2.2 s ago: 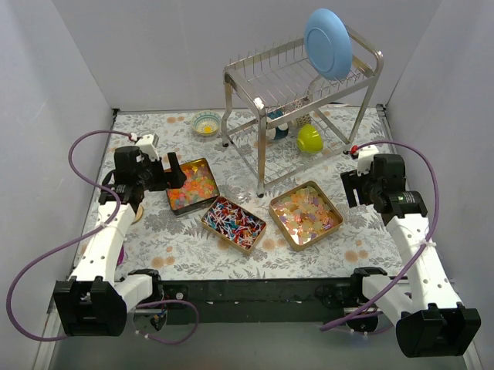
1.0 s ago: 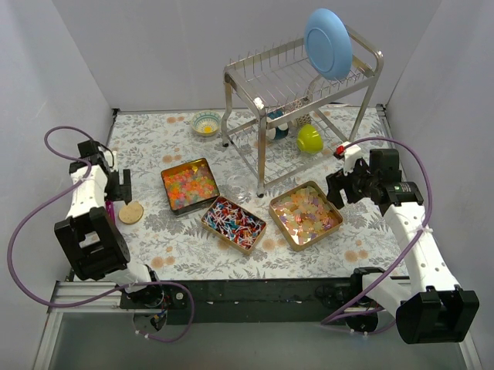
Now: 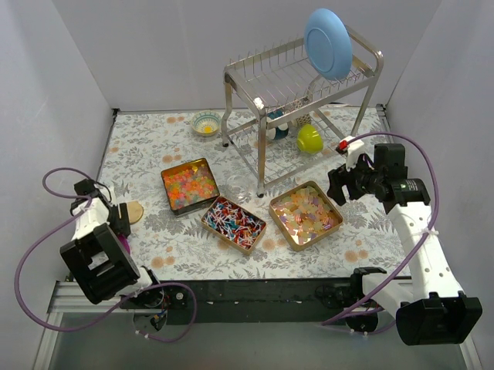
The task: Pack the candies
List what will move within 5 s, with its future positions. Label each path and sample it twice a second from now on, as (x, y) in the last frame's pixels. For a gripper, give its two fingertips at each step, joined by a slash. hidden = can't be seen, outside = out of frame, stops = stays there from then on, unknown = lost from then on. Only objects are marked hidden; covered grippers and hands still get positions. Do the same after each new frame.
magenta scoop: (116, 237) (118, 235) (120, 229) (129, 211) (174, 213) (220, 216) (233, 218) stops
robot's left gripper: (104, 241)/(125, 237) (105, 240)/(124, 236) (112, 237)/(130, 232) (123, 215)/(139, 212) (185, 196)/(190, 200) (225, 217)/(224, 220) (230, 224)/(228, 225) (230, 224)/(228, 224) (232, 223)/(230, 220) (233, 222)/(232, 218) (234, 222)/(233, 217)
robot's right gripper: (328, 192)/(347, 180) (329, 193)/(348, 180) (329, 193)/(347, 180) (327, 193)/(346, 180) (312, 193)/(324, 172) (281, 200)/(277, 172) (257, 220)/(244, 199) (248, 210)/(243, 198) (247, 206)/(244, 199) (245, 203)/(243, 196) (244, 202)/(241, 192)

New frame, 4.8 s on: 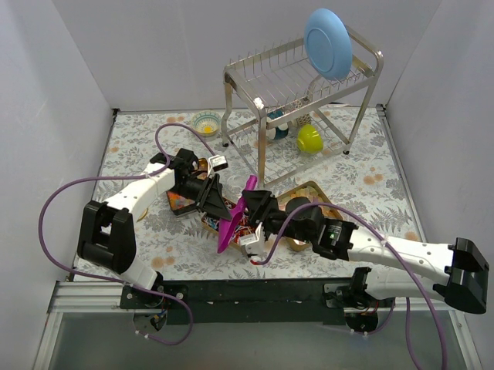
magenta scoop: (235, 216) (234, 215) (234, 214) (235, 214) (238, 212) (239, 211) (239, 213) (239, 214) (241, 204) (266, 220) (267, 226)
robot's left gripper: (234, 222)/(233, 218) (234, 221)/(234, 216) (235, 222)/(235, 215) (234, 221)/(235, 213) (236, 218)/(237, 210) (237, 218)/(237, 210) (237, 220)/(238, 211) (238, 221)/(239, 212) (237, 208)/(237, 201) (220, 168)/(232, 178) (226, 184)/(235, 194)
robot's right gripper: (245, 202)/(242, 192) (242, 202)/(239, 192) (242, 203)/(239, 195) (242, 200)/(242, 199) (249, 199)/(249, 197) (250, 198)/(249, 196) (254, 197)/(251, 187) (246, 202)/(243, 194) (253, 191)/(251, 186) (287, 220)/(284, 213) (281, 224)/(279, 217)

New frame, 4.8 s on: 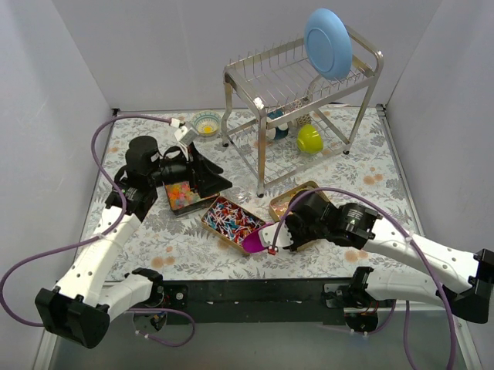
magenta scoop: (275, 234) (251, 211) (246, 204) (251, 204) (251, 205) (258, 203) (279, 201) (295, 199) (299, 199) stops
clear glass jar: (239, 189) (239, 189) (239, 189) (239, 189) (239, 189) (239, 189) (239, 189) (239, 189) (239, 189) (238, 188) (232, 179)
robot's left gripper: (223, 170)/(232, 182) (229, 188)/(237, 198) (231, 194)/(234, 197) (236, 202)/(236, 203) (236, 203)/(236, 204) (235, 202)/(236, 203) (222, 175)/(236, 180) (222, 175)/(232, 175) (224, 171)/(233, 172) (226, 180)/(232, 181) (227, 178)/(228, 178)
robot's right gripper: (289, 230)/(287, 223) (268, 212)/(267, 205) (262, 203)/(261, 195) (271, 206)/(271, 187) (263, 208)/(263, 191) (260, 205)/(260, 200) (286, 201)/(287, 194) (305, 203)/(307, 197) stops

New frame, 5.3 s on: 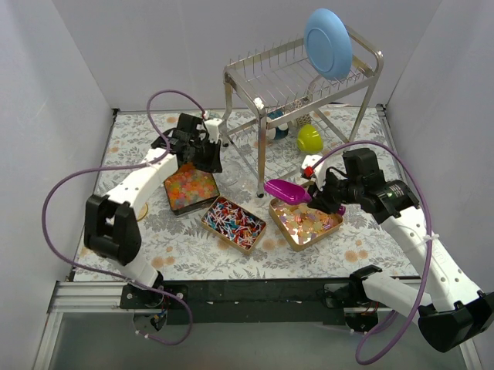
magenta scoop: (300, 197) (304, 192) (309, 193) (317, 198) (318, 196) (317, 196) (314, 193) (304, 194) (279, 199) (259, 201) (251, 204)
clear glass jar: (229, 175) (217, 216) (216, 255) (217, 250) stops
gold tin of lollipops: (234, 224) (234, 224) (234, 224) (234, 224) (234, 224) (234, 224) (230, 217) (225, 206) (228, 208) stops
tin of bright gummy candies: (190, 186) (190, 186) (190, 186) (190, 186) (190, 186) (190, 186) (188, 182) (186, 177) stops
robot's left gripper: (221, 170)/(222, 170) (208, 212)/(208, 213) (214, 237)/(214, 239) (211, 238)/(212, 240) (210, 215)/(218, 224) (203, 213)/(210, 217) (201, 215)/(205, 215) (198, 216)/(199, 216) (196, 218)/(208, 216) (187, 208)/(190, 207) (195, 214)/(196, 213)
robot's right gripper: (308, 203)/(311, 197) (311, 199)/(314, 193) (317, 199)/(320, 193) (327, 203)/(330, 196) (325, 201)/(328, 195) (325, 201)/(328, 195) (324, 201)/(327, 195) (313, 200)/(315, 194) (291, 203)/(291, 196) (267, 191)/(265, 184) (275, 192)/(273, 186)

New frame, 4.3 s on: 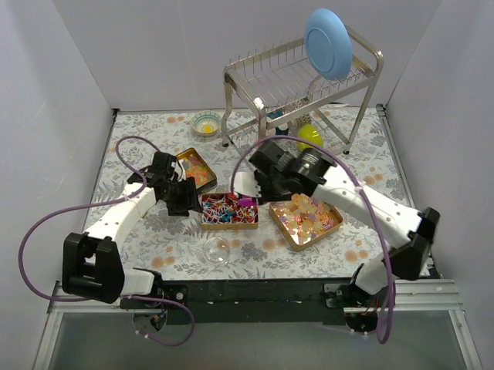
magenta scoop: (262, 200) (254, 203) (247, 205) (245, 208) (245, 207) (247, 208) (244, 211) (240, 211) (239, 209) (239, 209) (246, 208)
robot's left gripper: (189, 214)/(201, 211) (192, 213)/(193, 213) (197, 216)/(198, 216) (200, 228)/(201, 227) (202, 224)/(203, 223) (204, 225)/(205, 224) (207, 227)/(208, 226) (208, 226)/(209, 226) (207, 225)/(209, 225) (202, 213)/(203, 213) (198, 211)/(203, 209)
robot's right gripper: (276, 195)/(275, 188) (279, 196)/(276, 190) (270, 194)/(267, 188) (269, 196)/(266, 190) (267, 198)/(264, 192) (271, 197)/(269, 192) (265, 203)/(263, 197) (256, 207)/(255, 201) (253, 210)/(251, 204) (252, 210)/(250, 204) (261, 210)/(260, 204)

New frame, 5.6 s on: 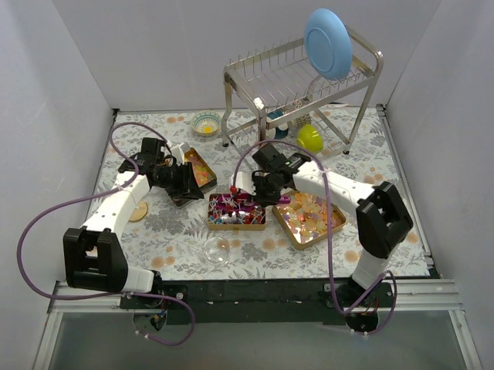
magenta scoop: (249, 203) (252, 198) (252, 216) (245, 221) (243, 223) (242, 223) (243, 222) (243, 221) (248, 211) (257, 195) (262, 188)
robot's left gripper: (198, 197)/(203, 196) (187, 186)/(193, 184) (174, 184)/(181, 181) (168, 183)/(175, 179) (167, 182)/(174, 177) (167, 181)/(175, 176) (168, 180)/(175, 175) (169, 181)/(177, 175) (177, 182)/(184, 181) (187, 188)/(193, 189) (188, 200)/(189, 201)
robot's right gripper: (262, 204)/(262, 198) (265, 201)/(264, 194) (265, 214)/(263, 207) (260, 217)/(257, 211) (258, 219)/(254, 213) (258, 216)/(254, 211) (259, 216)/(254, 211) (258, 215)/(254, 210) (261, 201)/(258, 194) (275, 191)/(273, 184) (277, 188)/(276, 181)

